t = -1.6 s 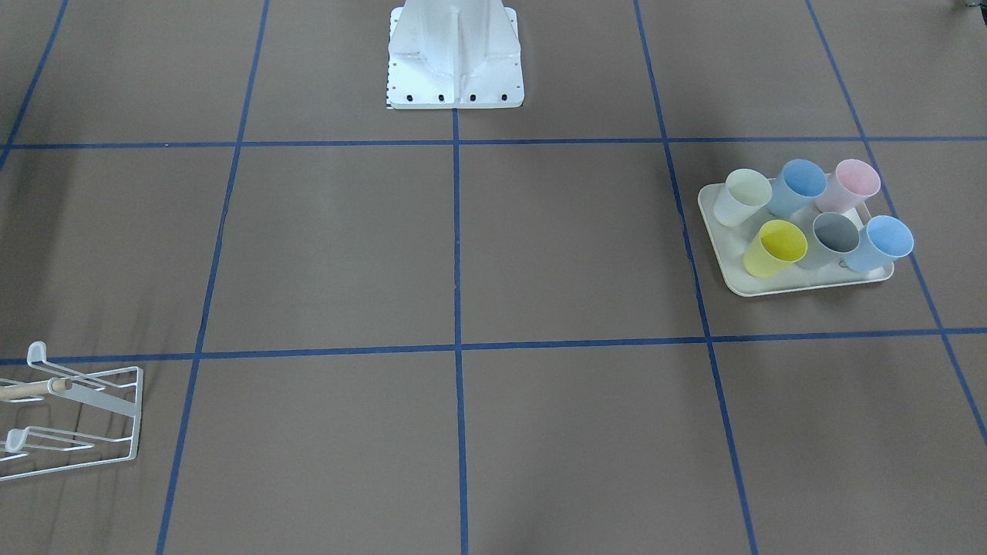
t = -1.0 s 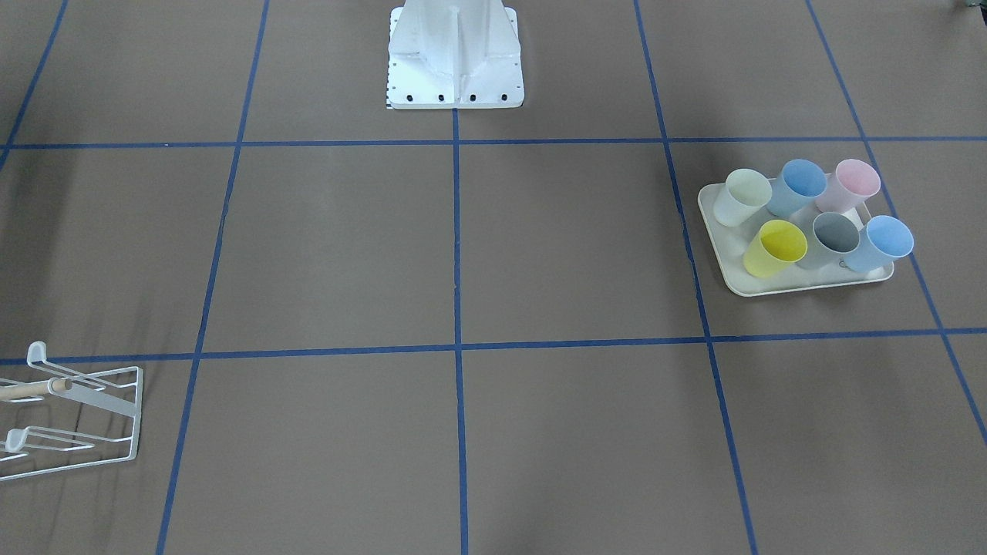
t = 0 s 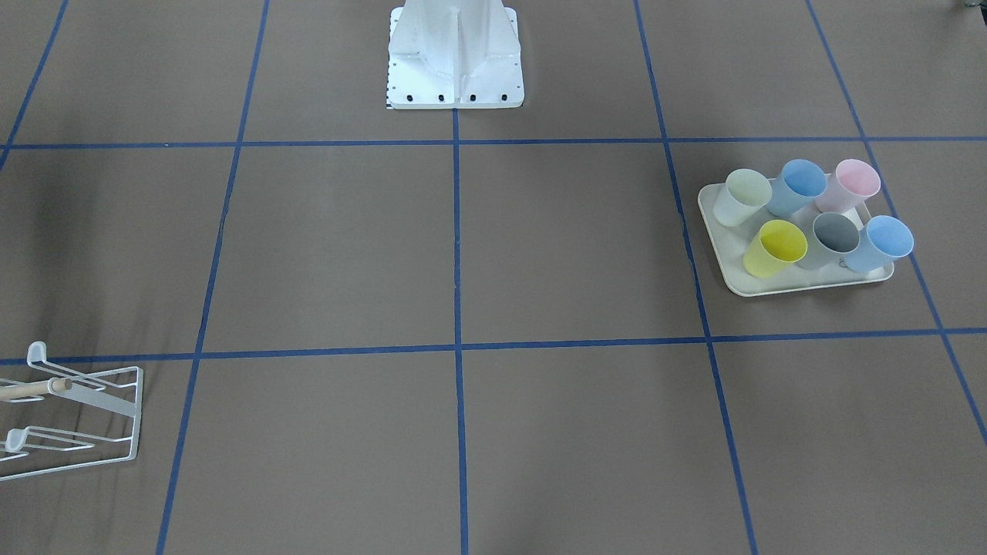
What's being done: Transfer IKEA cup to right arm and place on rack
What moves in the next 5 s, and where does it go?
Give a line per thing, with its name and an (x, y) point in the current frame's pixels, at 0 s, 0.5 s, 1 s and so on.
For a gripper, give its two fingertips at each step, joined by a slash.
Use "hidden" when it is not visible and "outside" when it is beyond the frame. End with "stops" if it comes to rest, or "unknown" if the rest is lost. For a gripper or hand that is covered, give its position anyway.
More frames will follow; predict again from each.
light blue cup: (878, 245) (878, 245) (878, 245) (878, 245) (878, 245) (878, 245) (878, 245) (878, 245) (905, 247) hidden hidden
robot's left gripper: outside outside/(958, 242) outside/(941, 226) (961, 243)/(909, 232) (940, 246)/(893, 234) (926, 247)/(885, 236) (912, 247)/(889, 240) (907, 246)/(890, 241) (905, 244)/(904, 244) outside outside
robot's right gripper: outside outside outside outside outside (5, 280)/outside (8, 281)/outside (9, 282)/outside (12, 281)/outside (24, 286)/outside (103, 312)/(15, 322)

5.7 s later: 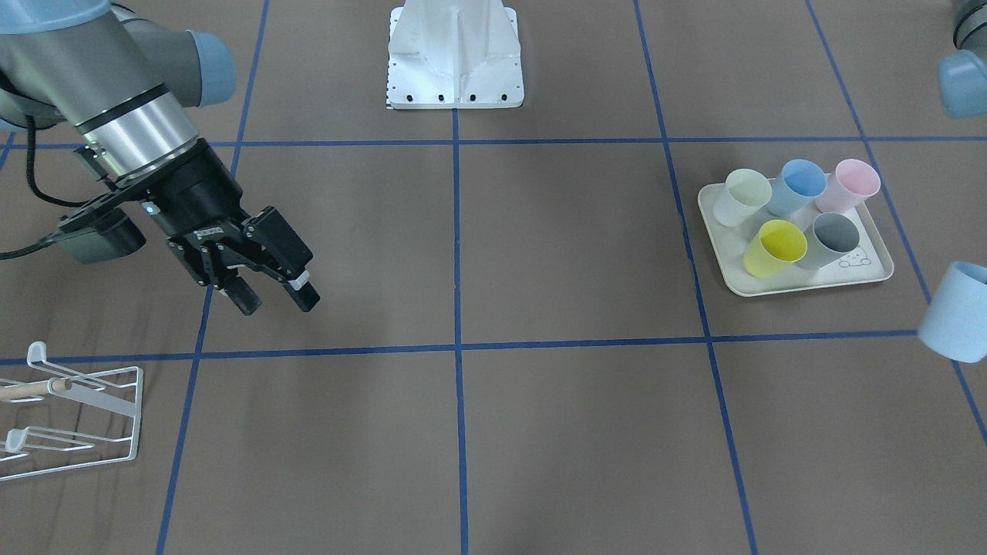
light blue cup: (959, 313) (812, 263) (613, 204) (545, 188) (527, 187) (508, 187) (489, 181) (470, 173) (452, 165) (456, 162) (330, 224)
robot's left gripper: outside (833, 247)/(832, 247) (598, 206)/(598, 205) (561, 176)/(561, 176) (537, 192)/(538, 192) (506, 187)/(507, 186) (475, 177)/(476, 177) (458, 170)/(459, 170) (450, 163)/(451, 163) (447, 165)/(454, 161) (445, 162)/(476, 147)
robot's right gripper: (307, 308)/(252, 313) (387, 257)/(344, 277) (417, 205)/(387, 240) (424, 178)/(402, 219) (439, 156)/(423, 202) (451, 156)/(435, 202) (457, 166)/(440, 210) (458, 171)/(440, 213) (457, 174)/(440, 215) (458, 187)/(446, 216) (436, 209)/(426, 236)

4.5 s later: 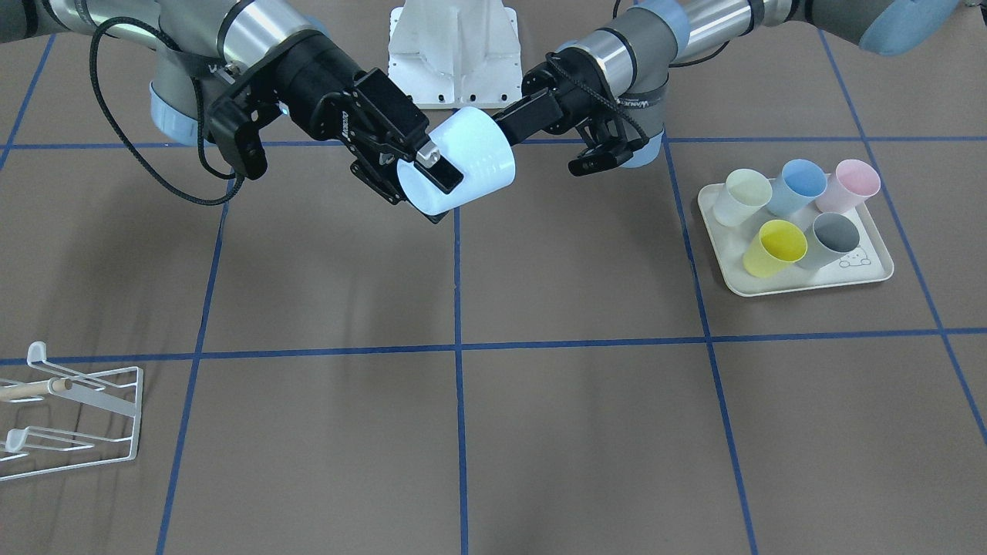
light blue cup: (456, 162) (322, 228) (187, 294) (53, 361) hidden hidden hidden hidden hidden hidden hidden
robot's left gripper: (446, 165)/(455, 161) (445, 162)/(478, 146) (453, 168)/(483, 142) (463, 189)/(474, 151) (481, 187)/(468, 143) (518, 166)/(492, 119) (526, 167)/(500, 123) (534, 172)/(509, 131) (535, 174)/(509, 134) (535, 177)/(509, 138) (540, 182)/(514, 145)
robot's right gripper: (458, 188)/(445, 217) (433, 212)/(422, 238) (288, 311)/(284, 331) (27, 403)/(8, 413) outside outside outside outside outside outside outside

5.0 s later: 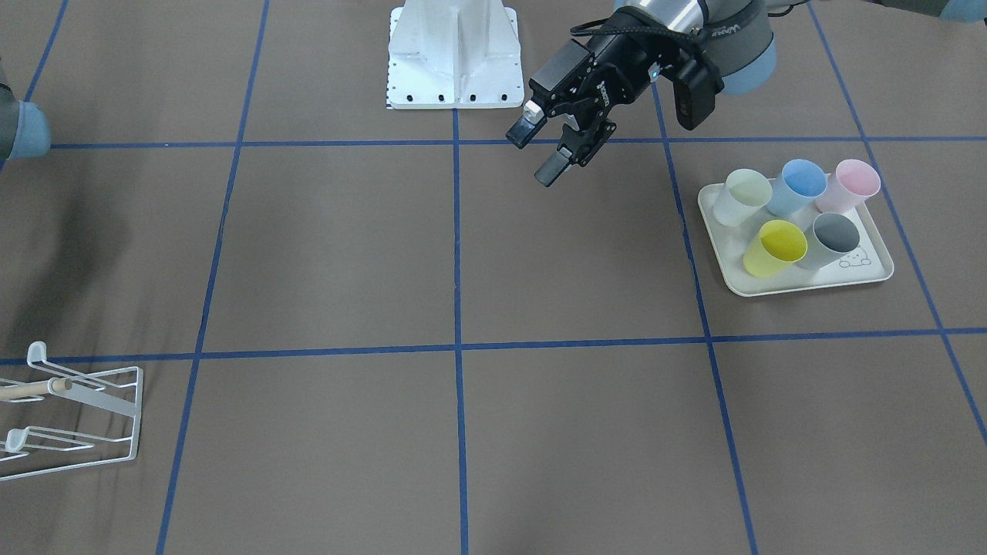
robot's left gripper: (539, 182)/(514, 145) (540, 183)/(514, 146) (539, 182)/(513, 146) (539, 182)/(513, 146) (556, 171)/(530, 130) (696, 175)/(659, 139) (825, 170)/(776, 141) (882, 181)/(822, 160) (896, 204)/(835, 182) (899, 234)/(841, 212) (899, 258)/(843, 235)
robot's right gripper: outside outside outside outside outside outside (60, 260)/outside (117, 230)/(65, 252) (191, 211)/(143, 237) (229, 208)/(180, 236) (241, 213)/(191, 242)

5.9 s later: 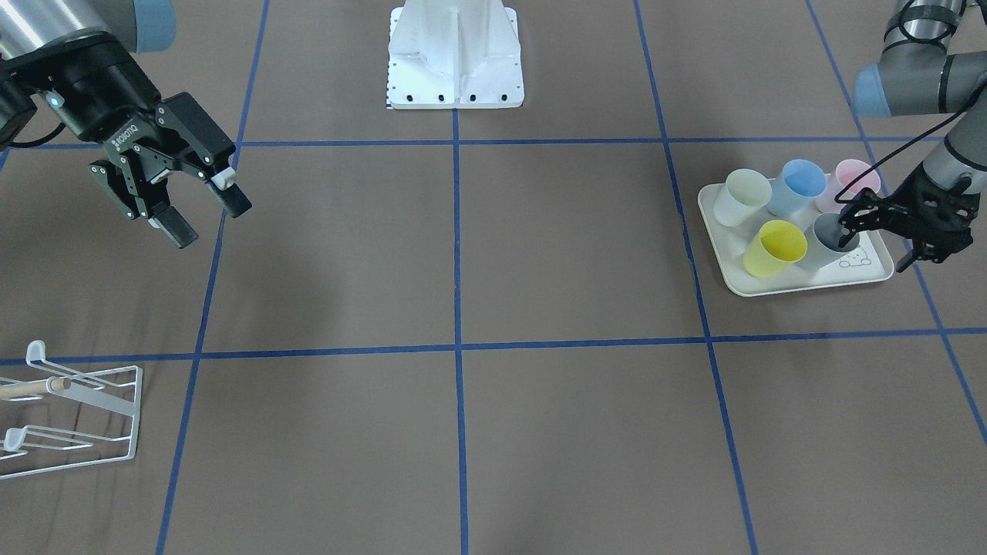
grey cup: (828, 240) (828, 240) (828, 240) (828, 240) (829, 237) (830, 232) (835, 229) (900, 250) (900, 270) (871, 282) (755, 263)
robot's left gripper: (896, 268)/(842, 245) (893, 267)/(840, 245) (880, 266)/(839, 248) (862, 262)/(838, 252) (858, 258)/(840, 250) (853, 249)/(846, 245) (859, 233)/(857, 232) (935, 248)/(932, 247) (945, 273)/(943, 273) (908, 268)/(906, 268) (787, 258)/(787, 258)
robot's right gripper: (245, 215)/(195, 244) (245, 216)/(194, 244) (245, 217)/(195, 246) (244, 222)/(194, 249) (244, 224)/(194, 250) (244, 226)/(194, 252) (245, 225)/(195, 251) (247, 221)/(198, 248) (255, 220)/(208, 247) (259, 224)/(213, 249) (265, 217)/(224, 241)

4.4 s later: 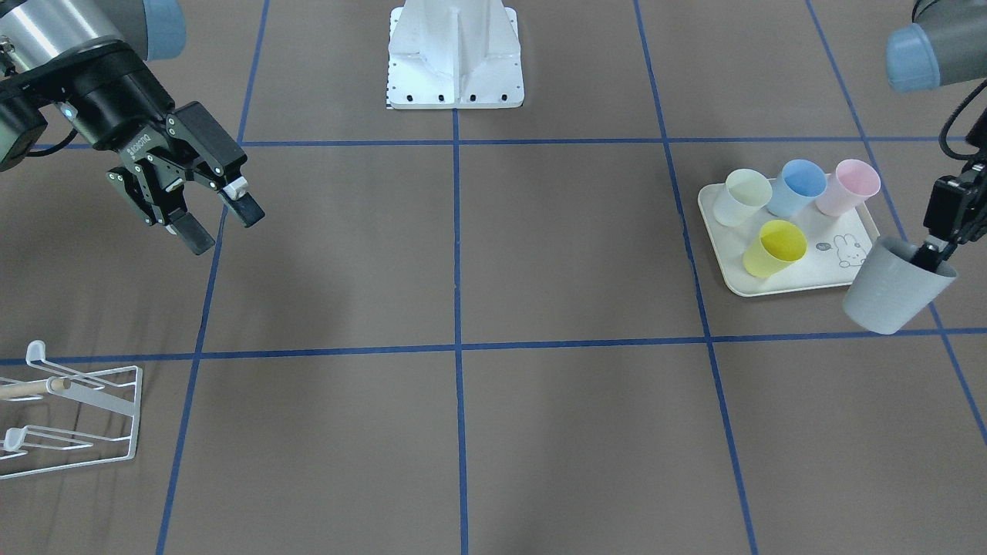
grey cup: (896, 287) (780, 267) (665, 247) (635, 233) (634, 220) (583, 206) (554, 193) (527, 180) (512, 172) (504, 167) (500, 163)
robot's left gripper: (924, 272)/(922, 271) (818, 262)/(818, 262) (667, 239)/(668, 238) (615, 216)/(617, 215) (618, 214)/(620, 214) (573, 202)/(576, 202) (539, 188)/(541, 187) (519, 177)/(520, 176) (507, 171)/(509, 170) (501, 165)/(503, 165) (492, 159)/(493, 159)
robot's right gripper: (258, 224)/(212, 250) (263, 219)/(220, 244) (303, 199)/(270, 227) (413, 167)/(381, 202) (495, 144)/(462, 187) (502, 156)/(471, 200) (500, 167)/(469, 209) (503, 168)/(472, 209) stops

